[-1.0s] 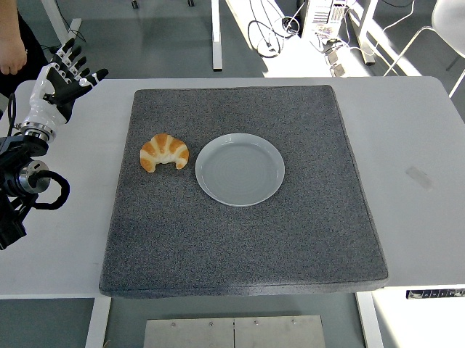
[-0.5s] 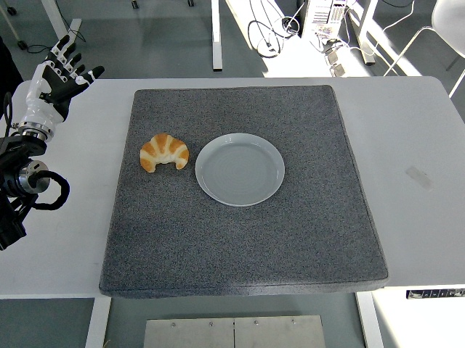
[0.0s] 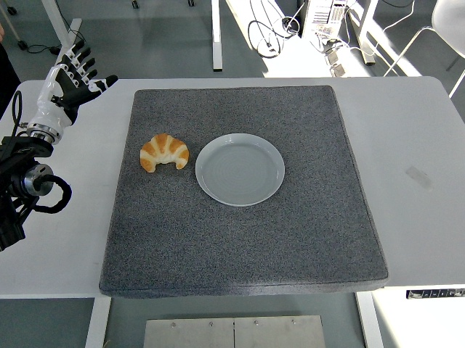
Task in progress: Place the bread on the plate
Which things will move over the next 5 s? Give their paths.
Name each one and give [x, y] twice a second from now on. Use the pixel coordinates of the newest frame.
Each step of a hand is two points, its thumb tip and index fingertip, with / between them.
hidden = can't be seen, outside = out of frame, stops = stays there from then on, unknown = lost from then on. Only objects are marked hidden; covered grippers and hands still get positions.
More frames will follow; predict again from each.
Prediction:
croissant: [164, 152] [164, 152] [164, 152] [164, 152] [164, 152] [164, 152] [164, 152] [164, 152] [164, 152] [165, 153] [158, 127]
black and white robot hand: [117, 78]/[83, 41] [139, 82]/[123, 35] [150, 117]/[150, 73] [155, 151]/[165, 114] [153, 154]/[166, 119] [150, 153]/[163, 119] [159, 158]/[173, 126] [167, 160]/[182, 128] [166, 163]/[181, 132] [169, 161]/[180, 139] [163, 134]/[174, 114]

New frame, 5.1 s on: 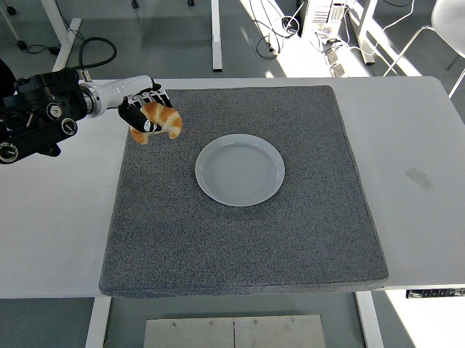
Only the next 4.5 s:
croissant: [156, 121] [158, 105] [204, 112] [227, 144] [231, 158] [234, 154] [235, 158] stops
black and white robot hand: [161, 129]/[172, 108] [163, 112]/[174, 91] [208, 120]/[222, 100] [231, 152]/[245, 133] [235, 166]/[249, 147] [238, 158]/[253, 128] [230, 124]/[240, 83] [163, 65]/[158, 22] [105, 59]/[91, 24] [105, 64]/[85, 36]

